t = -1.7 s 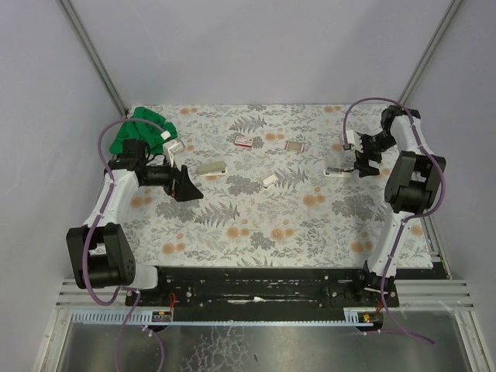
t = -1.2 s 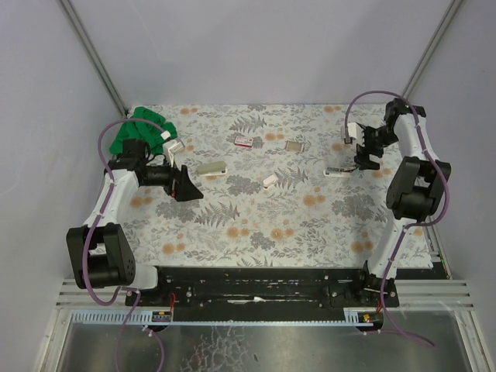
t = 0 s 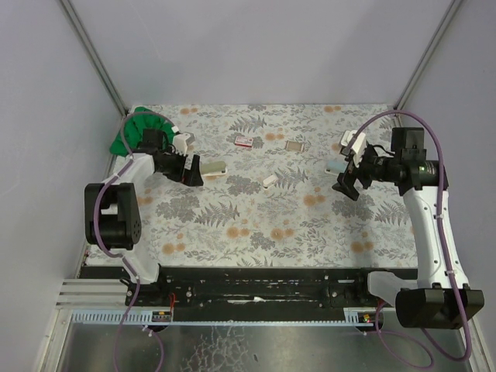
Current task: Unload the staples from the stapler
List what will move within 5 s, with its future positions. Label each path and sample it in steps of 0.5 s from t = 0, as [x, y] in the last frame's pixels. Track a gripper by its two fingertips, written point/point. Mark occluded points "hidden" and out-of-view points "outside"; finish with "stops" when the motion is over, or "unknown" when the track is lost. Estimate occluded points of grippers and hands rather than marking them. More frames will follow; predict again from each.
robot's left gripper: [187, 176]/[204, 183] [187, 173]/[205, 180] [190, 179]/[208, 184] [197, 182]/[211, 186] [204, 186]/[211, 189] [203, 188]/[207, 189] [205, 188]/[207, 189] [215, 193]/[217, 194] [240, 208]/[242, 210] [247, 209]/[258, 223] [229, 176]/[245, 191]

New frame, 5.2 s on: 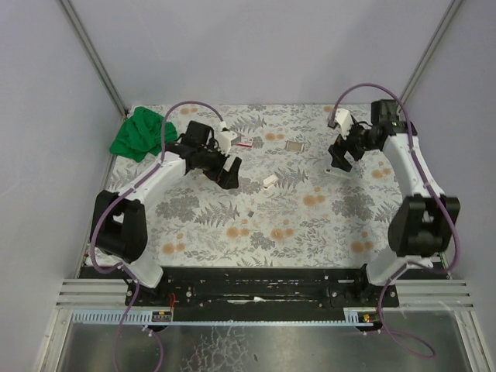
light blue stapler: [338, 170] [339, 171] [340, 171] [340, 170] [338, 170] [323, 174] [309, 179] stops
robot's left gripper: [223, 173]/[239, 186] [222, 176]/[235, 192] [220, 170]/[234, 186] [224, 170]/[238, 184] [236, 170]/[249, 184] [256, 163]/[270, 173] [280, 176]/[294, 179] [288, 178]/[299, 178] [292, 178]/[293, 178] [286, 177]/[290, 177] [283, 171]/[294, 169]
robot's right gripper: [331, 165]/[343, 144] [337, 158]/[347, 139] [333, 169]/[340, 151] [326, 172]/[329, 161] [325, 168]/[327, 162] [311, 176]/[312, 168] [301, 182]/[303, 173] stops

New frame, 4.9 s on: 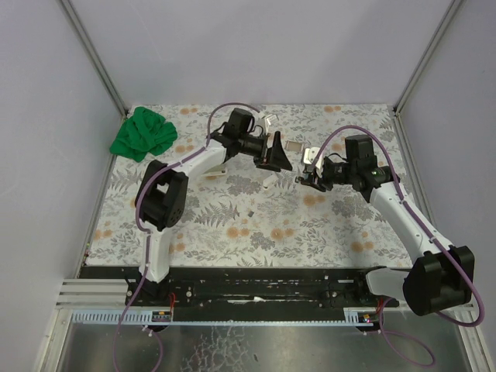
light blue stapler: [306, 181] [305, 180] [303, 180] [302, 178] [302, 178] [297, 176] [294, 173] [292, 171] [286, 167] [290, 168] hidden
robot's left gripper: [282, 170]/[293, 168] [290, 180]/[300, 179] [293, 179]/[300, 178] [296, 179]/[299, 178] [296, 177]/[298, 177] [281, 168]/[283, 167] [276, 163]/[278, 162] [275, 159]/[276, 158] [274, 162]/[275, 161] [276, 164]/[279, 164] [274, 160]/[278, 160]
robot's right gripper: [301, 183]/[303, 173] [300, 182]/[302, 173] [299, 184]/[300, 174] [298, 180]/[300, 171] [299, 181]/[301, 171] [305, 180]/[308, 170] [310, 181]/[313, 171] [312, 181]/[316, 171] [308, 188]/[314, 167] [290, 155]/[305, 144] [282, 158]/[299, 155]

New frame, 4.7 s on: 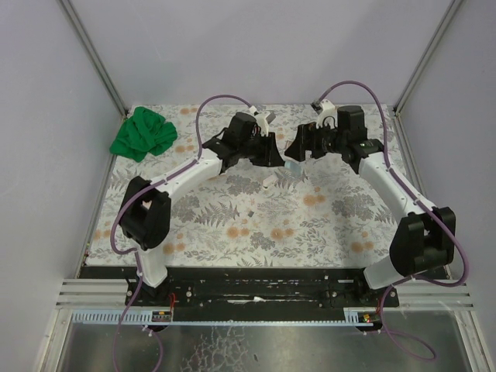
light blue stapler: [292, 166] hidden hidden hidden hidden [288, 160] [284, 157] [284, 161] [282, 162] [280, 160] hidden
robot's left gripper: [279, 162]/[282, 163] [273, 160]/[277, 160] [273, 161]/[277, 161] [273, 161]/[277, 162] [262, 153]/[266, 154] [263, 151]/[266, 151] [265, 151]/[268, 151] [265, 153]/[268, 153] [264, 152]/[267, 152] [267, 154]/[269, 153] [270, 163]/[273, 163]
robot's right gripper: [285, 153]/[302, 147] [283, 162]/[299, 159] [279, 164]/[295, 162] [279, 162]/[293, 160] [300, 164]/[303, 163] [306, 164]/[310, 164] [299, 155]/[307, 152] [297, 162]/[302, 161] [295, 170]/[301, 166] [289, 170]/[298, 157] [270, 165]/[278, 143]

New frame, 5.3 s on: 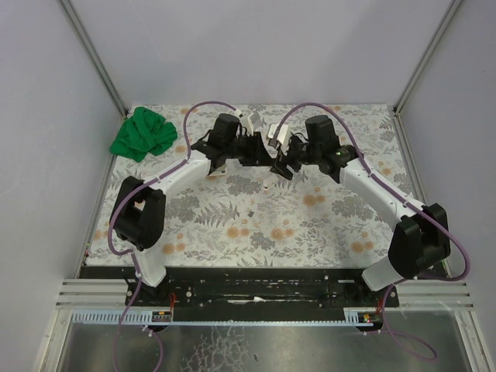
light blue stapler: hidden hidden [280, 167] [279, 173] [289, 167] [300, 157] [315, 145] [323, 144] [320, 149] [315, 152] [316, 153]
robot's left gripper: [271, 163]/[274, 163] [271, 164]/[274, 163] [256, 162]/[266, 160] [248, 155]/[264, 153] [243, 149]/[259, 147] [214, 147]/[229, 147] [191, 165]/[203, 164] [186, 171]/[198, 170] stops
robot's right gripper: [270, 171]/[277, 151] [274, 170]/[277, 162] [282, 168]/[285, 158] [283, 171]/[286, 162] [287, 173]/[289, 164] [308, 157]/[313, 149] [324, 145]/[331, 139] [333, 143]/[340, 140] [330, 148]/[337, 144] [326, 151]/[333, 147] [327, 151]/[334, 147]

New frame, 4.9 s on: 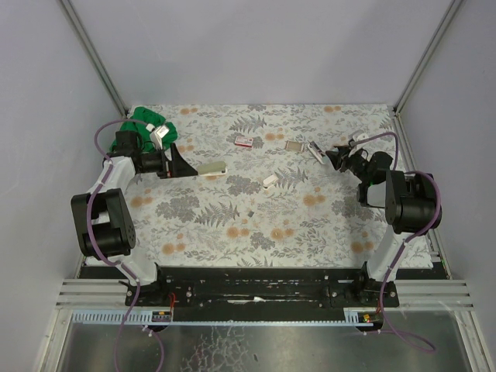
robot's left gripper: [188, 174]/[199, 173] [188, 174]/[199, 173] [188, 174]/[199, 173] [189, 174]/[199, 173] [189, 174]/[199, 173] [189, 174]/[198, 173] [189, 174]/[198, 173] [188, 174]/[198, 173] [188, 174]/[198, 172] [188, 174]/[197, 172] [192, 155]/[205, 161]
robot's right gripper: [327, 151]/[334, 147] [328, 152]/[335, 148] [329, 153]/[335, 149] [328, 153]/[335, 149] [328, 153]/[335, 149] [328, 153]/[334, 150] [327, 154]/[334, 150] [327, 155]/[334, 150] [325, 156]/[336, 149] [322, 155]/[341, 141] [327, 144]/[345, 125]

